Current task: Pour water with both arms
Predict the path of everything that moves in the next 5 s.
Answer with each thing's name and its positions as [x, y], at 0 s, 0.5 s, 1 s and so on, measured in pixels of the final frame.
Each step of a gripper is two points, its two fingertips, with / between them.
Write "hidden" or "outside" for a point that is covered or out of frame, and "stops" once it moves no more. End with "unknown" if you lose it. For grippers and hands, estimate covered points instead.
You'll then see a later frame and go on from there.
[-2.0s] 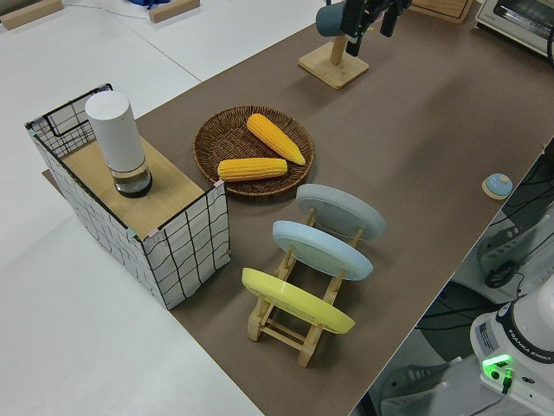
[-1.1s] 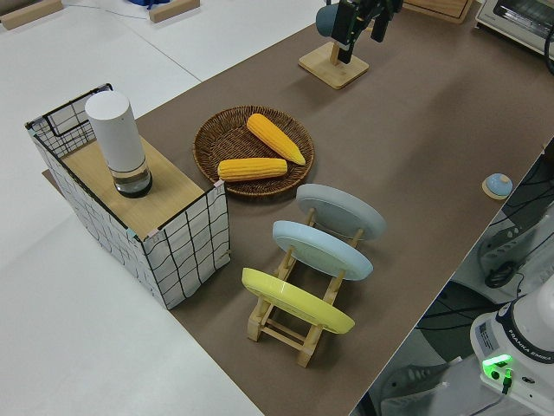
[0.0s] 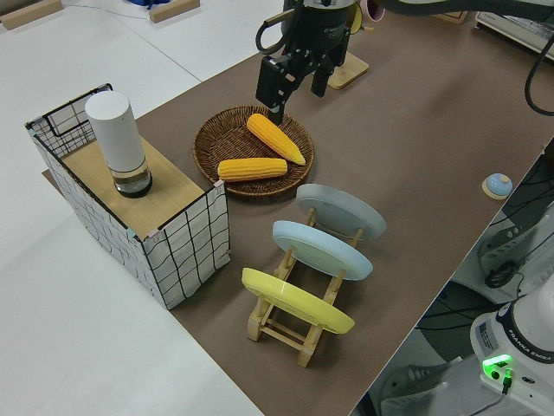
robot's left gripper: [316, 95]/[277, 121] [278, 118]/[235, 148] [228, 139]/[179, 172] [179, 146]/[129, 179] [155, 140]/[107, 171] [150, 137]/[103, 166] [149, 142]/[104, 170] [142, 143]/[105, 167] [135, 142]/[104, 162] stops
robot's right gripper: outside outside outside outside outside outside/[382, 3] outside/[375, 5] outside outside outside outside

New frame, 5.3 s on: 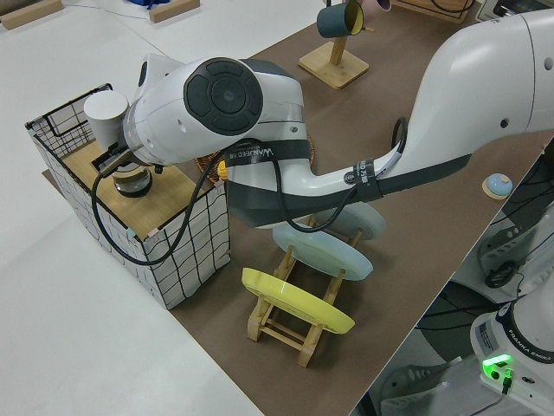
white and clear water bottle: [119, 144] [119, 142] [113, 129] [114, 112] [129, 87] [144, 63] [166, 47] [199, 41] [232, 36] [280, 40] [311, 62]
robot's left gripper: [134, 142]/[104, 162] [134, 141]/[105, 161] [127, 129]/[96, 150] [132, 110]/[100, 130] [146, 92]/[114, 112] [159, 64]/[127, 83] [178, 47]/[149, 66] [205, 44]/[178, 65] [244, 38]/[222, 58] [289, 42]/[270, 61] [336, 58]/[320, 76]
robot's right gripper: outside outside outside outside outside outside outside outside outside outside [464, 0]/[464, 1]

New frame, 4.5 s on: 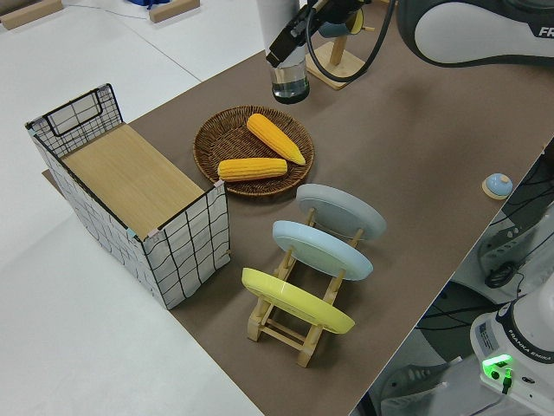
white and clear water bottle: [283, 41] [313, 63] [343, 86] [365, 101] [371, 103] [375, 106] [386, 109] [401, 112] [410, 119] [416, 129] [418, 132]
pink mug: hidden hidden hidden [390, 99] [376, 128] [372, 141] stops
robot's left gripper: [293, 43]/[274, 61] [339, 61]/[322, 78] [364, 96]/[349, 113] [368, 103]/[354, 121] [375, 105]/[360, 121] [382, 108]/[367, 123] [383, 111]/[369, 127] [404, 114]/[389, 129] [426, 119]/[410, 133] [427, 130]/[412, 143] [427, 132]/[413, 146]
robot's right gripper: outside [465, 4]/[464, 4] [447, 36]/[446, 36] [404, 104]/[402, 104] [391, 126]/[390, 126] [394, 134]/[380, 133] [413, 101]/[389, 103] [435, 27]/[426, 43] outside outside outside

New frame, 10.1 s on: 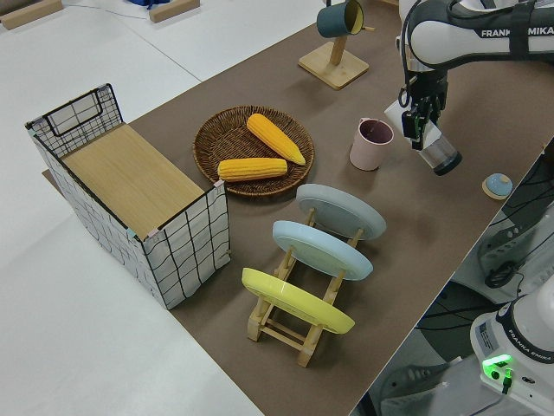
white and clear water bottle: [422, 135] [421, 134] [420, 133] [420, 133] [420, 138] [407, 130] [370, 100] [313, 76] [216, 65] [152, 84] [125, 137]
robot's left gripper: [431, 134]/[418, 149] [431, 134]/[418, 149] [431, 134]/[418, 149] [423, 132]/[411, 147] [425, 134]/[412, 148] [424, 140]/[412, 155] [381, 118]/[369, 134] [325, 66]/[312, 82] [229, 64]/[208, 82] [162, 82]/[133, 101] [140, 136]/[109, 156]

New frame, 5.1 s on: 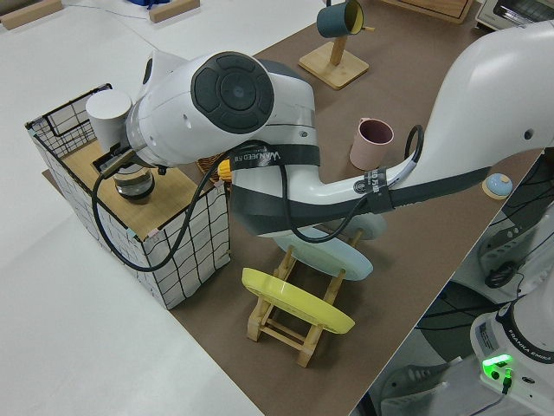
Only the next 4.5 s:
robot's left gripper: [138, 141]/[107, 161] [132, 148]/[101, 168] [136, 139]/[90, 170] [149, 143]/[104, 176] [183, 142]/[139, 177] [232, 113]/[196, 148] [292, 77]/[264, 108] [338, 45]/[313, 71] [374, 26]/[347, 46] [381, 27]/[354, 41]

